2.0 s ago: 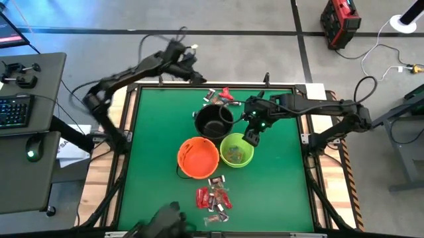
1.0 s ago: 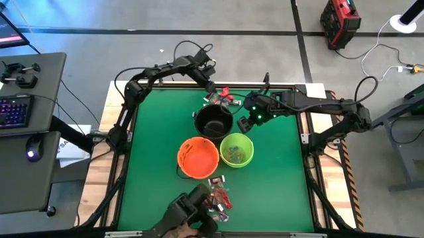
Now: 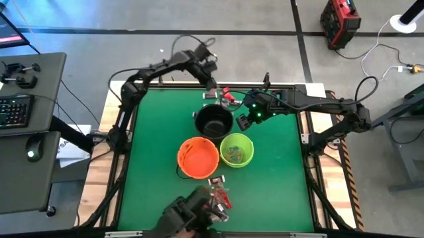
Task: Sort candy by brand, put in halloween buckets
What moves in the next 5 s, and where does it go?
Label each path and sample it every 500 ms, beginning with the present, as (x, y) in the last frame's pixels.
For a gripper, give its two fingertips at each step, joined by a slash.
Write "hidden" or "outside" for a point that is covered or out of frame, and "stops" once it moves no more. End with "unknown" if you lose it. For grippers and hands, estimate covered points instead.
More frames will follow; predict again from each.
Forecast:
clear-wrapped pink candy: (219, 96) (229, 123) (239, 150) (238, 156) (237, 156) (237, 156) (237, 156) (237, 156) (237, 156) (237, 156) hidden
clear-wrapped orange candy: (219, 196) (219, 196) (219, 196) (219, 196) (219, 196) (219, 196) (219, 196) hidden hidden (233, 153) hidden
robot's left gripper: (216, 87)/(216, 87) (214, 95)/(214, 95) (242, 142)/(242, 142) (240, 146)/(241, 150) (210, 157)/(210, 167) (193, 159)/(195, 170) (183, 173)/(180, 185) (176, 177)/(174, 189) (176, 175)/(174, 188) (171, 178)/(169, 191) (169, 167)/(168, 179)
robot's right gripper: (238, 123)/(246, 119) (248, 120)/(255, 113) (274, 115)/(281, 108) (270, 114)/(278, 107) (258, 150)/(261, 140) (243, 215)/(244, 204) (223, 212)/(227, 200) (220, 210)/(223, 201) (222, 204)/(222, 203) (243, 169)/(243, 169) (236, 146)/(236, 146)

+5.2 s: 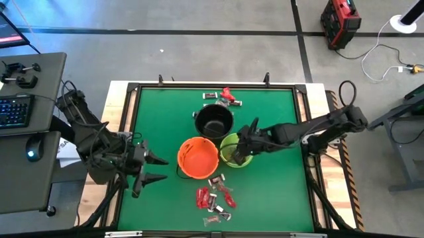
robot's left gripper: (169, 164)/(168, 177) (170, 160)/(169, 172) (181, 127)/(183, 137) (189, 80)/(193, 84) (197, 78)/(200, 82) (199, 83)/(202, 87) (201, 92)/(203, 96) (203, 98)/(205, 102) (206, 101)/(208, 105) stops
robot's right gripper: (236, 148)/(237, 147) (234, 154)/(240, 145) (249, 154)/(257, 147) (252, 129)/(259, 124) (248, 121)/(254, 118) (255, 114)/(262, 115) (252, 117)/(260, 119) (248, 121)/(255, 122) (244, 118)/(251, 120) stops

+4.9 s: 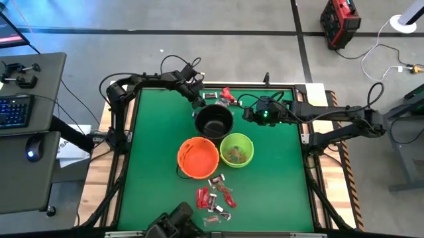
clear-wrapped pink candy: (207, 105) (207, 105) hidden (202, 101) (202, 99) (219, 124) (236, 150) stops
robot's left gripper: (205, 104)/(207, 107) (205, 106)/(205, 110) (207, 106)/(207, 110) (202, 101)/(202, 101) (193, 87)/(193, 87) (218, 126)/(218, 126) (236, 143)/(236, 143) (230, 138)/(232, 146) (201, 133)/(202, 142) (187, 129)/(189, 137) (184, 134)/(185, 143)
robot's right gripper: (242, 116)/(249, 119) (241, 116)/(248, 118) (241, 115)/(247, 118) (241, 115)/(247, 118) (242, 114)/(248, 113) (261, 117)/(267, 112) (261, 116)/(266, 112) (259, 113)/(264, 109) (249, 160)/(249, 153) (238, 197)/(237, 186) (227, 197)/(227, 189)

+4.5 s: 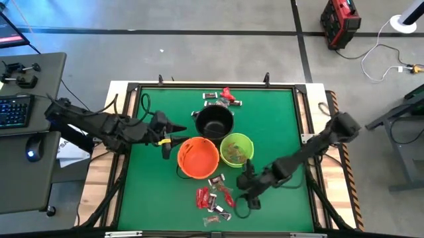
clear-wrapped pink candy: (225, 190) (224, 190) (224, 190) (233, 160) (236, 147) (237, 150) stops
clear-wrapped candy: (223, 102) (223, 102) (223, 102) (223, 102) (223, 102) (223, 102) (223, 102) (223, 102) (223, 102) (224, 106) (230, 122)
robot's left gripper: (187, 129)/(189, 137) (184, 134)/(185, 143) (182, 135)/(183, 144) (182, 135)/(183, 144) (183, 133)/(185, 141) (185, 100)/(189, 106) (185, 71)/(188, 74) (190, 62)/(193, 63) (192, 64)/(195, 66) (191, 63)/(194, 66) (187, 61)/(191, 67)
robot's right gripper: (238, 197)/(237, 186) (227, 197)/(227, 189) (229, 195)/(229, 194) (244, 155)/(244, 155) (241, 149)/(243, 147) (233, 122)/(237, 114) (241, 97)/(247, 96) (234, 113)/(239, 114) (227, 115)/(232, 117) (230, 113)/(231, 114) (244, 108)/(244, 108)

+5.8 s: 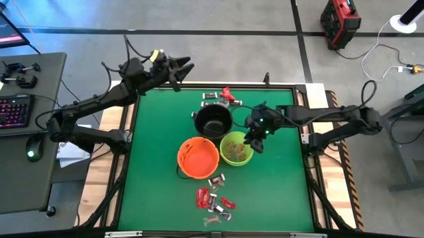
clear-wrapped pink candy: (212, 219) (212, 219) (212, 219) (212, 219) (212, 219) (212, 219) hidden (239, 171) (234, 155) stops
robot's left gripper: (190, 58)/(194, 64) (191, 59)/(194, 63) (199, 84)/(197, 88) (190, 116)/(181, 122) (193, 110)/(185, 116) (193, 112)/(186, 118) (193, 112)/(186, 118) (195, 115)/(189, 121) (196, 118)/(190, 124) (192, 102)/(190, 108) (191, 91)/(193, 96)
robot's right gripper: (243, 143)/(244, 139) (249, 136)/(247, 127) (242, 154)/(239, 144) (233, 202)/(230, 190) (219, 223)/(214, 213) (219, 228)/(213, 219) (216, 221)/(215, 219) (238, 184)/(238, 184) (239, 147)/(240, 147) (232, 144)/(238, 138) (238, 104)/(246, 103)

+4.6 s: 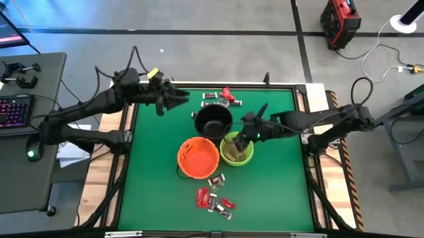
clear-wrapped candy: (223, 103) (223, 103) (223, 103) (223, 103) (223, 103) (223, 104) (224, 104) (224, 105) (224, 105) (227, 110) (234, 122)
robot's left gripper: (189, 94)/(189, 99) (193, 91)/(196, 96) (191, 77)/(197, 80) (184, 71)/(191, 73) (182, 74)/(189, 75) (182, 75)/(189, 76) (182, 75)/(188, 76) (181, 77)/(188, 77) stops
robot's right gripper: (233, 137)/(240, 132) (236, 95)/(242, 95) (221, 95)/(225, 96) (222, 96)/(224, 96) (220, 107)/(220, 107) (229, 109)/(229, 109) (236, 99)/(236, 99) (231, 113)/(232, 108) (232, 114)/(232, 107) (234, 112)/(234, 111) (239, 97)/(239, 96)

